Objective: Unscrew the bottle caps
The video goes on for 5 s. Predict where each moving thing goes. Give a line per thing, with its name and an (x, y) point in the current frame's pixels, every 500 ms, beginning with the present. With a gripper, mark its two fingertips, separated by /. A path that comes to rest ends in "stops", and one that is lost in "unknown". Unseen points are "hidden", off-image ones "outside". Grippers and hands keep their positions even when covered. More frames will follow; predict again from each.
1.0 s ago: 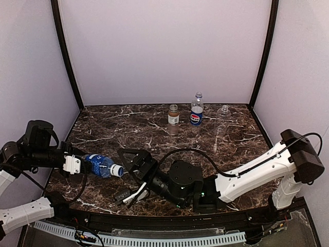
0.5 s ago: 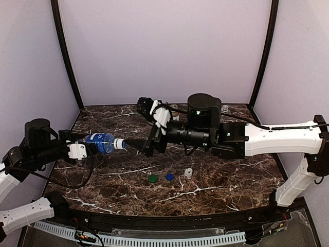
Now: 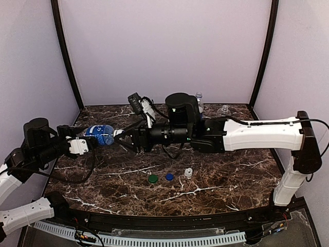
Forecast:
clear bottle with blue Pocari Sweat label: (93, 135) (93, 135) (90, 153) (88, 163) (83, 153) (75, 138) (72, 136) (71, 135) (74, 138) (78, 140) (79, 140)
white bottle cap with blue top: (119, 135) (118, 135) (124, 152) (131, 161) hidden hidden hidden (212, 173) stops
robot's left gripper: (87, 127)/(89, 136) (86, 127)/(89, 137) (91, 144)/(92, 154) (84, 163)/(86, 173) (81, 162)/(84, 171) (75, 141)/(81, 148) (78, 141)/(83, 145) (77, 141)/(82, 145) (81, 144)/(86, 149) (85, 146)/(89, 152) (86, 147)/(89, 153)
robot's right gripper: (115, 140)/(123, 133) (117, 137)/(120, 135) (118, 159)/(119, 151) (131, 159)/(129, 154) (142, 141)/(142, 134) (175, 129)/(180, 125) (209, 173)/(213, 171) (201, 177)/(218, 167) (113, 137)/(126, 118) (69, 114)/(81, 98) (70, 118)/(74, 114)

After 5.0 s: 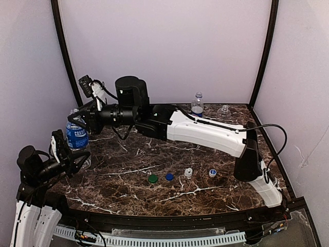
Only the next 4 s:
clear bottle with blue Pocari Sweat label: (78, 140) (91, 142) (121, 132) (138, 126) (142, 126) stops
robot's left gripper: (86, 147)/(89, 153) (84, 144)/(92, 157) (82, 141)/(92, 155) (81, 141)/(92, 155) (82, 141)/(92, 155) (79, 140)/(91, 152) (66, 140)/(82, 144) (60, 140)/(78, 142) (61, 143)/(79, 144)
robot's right gripper: (70, 119)/(74, 114) (74, 121)/(78, 116) (121, 109)/(126, 105) (133, 114)/(137, 110) (131, 119)/(146, 108) (151, 87)/(170, 77) (248, 109)/(268, 112) (262, 133)/(278, 142) (266, 139)/(281, 148)

